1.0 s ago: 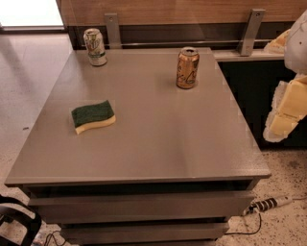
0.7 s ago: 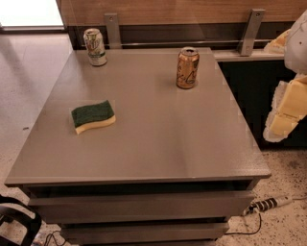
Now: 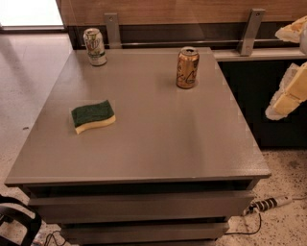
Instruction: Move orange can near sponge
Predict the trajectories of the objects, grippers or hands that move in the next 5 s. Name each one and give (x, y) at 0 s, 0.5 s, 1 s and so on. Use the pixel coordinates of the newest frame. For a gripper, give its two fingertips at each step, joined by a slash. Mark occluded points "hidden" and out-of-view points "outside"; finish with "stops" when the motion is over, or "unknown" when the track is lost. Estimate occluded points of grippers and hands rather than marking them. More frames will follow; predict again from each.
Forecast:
robot gripper: (271, 115)/(278, 34) (257, 103)/(278, 29) (239, 92)/(269, 28) (231, 86)/(259, 35) (229, 85)/(256, 39) (222, 82)/(248, 42) (213, 78)/(238, 43) (202, 77)/(226, 43) (190, 75)/(214, 44) (183, 75)/(205, 47) (178, 69)/(191, 53)

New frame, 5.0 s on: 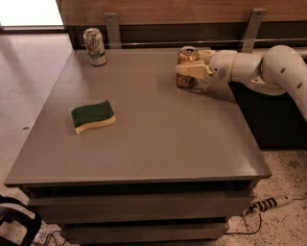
orange can: (188, 67) (186, 67) (185, 65) (185, 64) (187, 61) (175, 65) (163, 72) (149, 80) (135, 88) (132, 99) (132, 110)
robot gripper: (178, 69)/(191, 53) (177, 67)/(190, 53) (176, 66)/(189, 52) (176, 64)/(188, 51) (177, 62)/(190, 48) (166, 67)/(179, 51) (153, 75)/(166, 57) (138, 84)/(152, 64) (124, 93)/(138, 71) (121, 104)/(134, 82) (121, 114)/(134, 91)

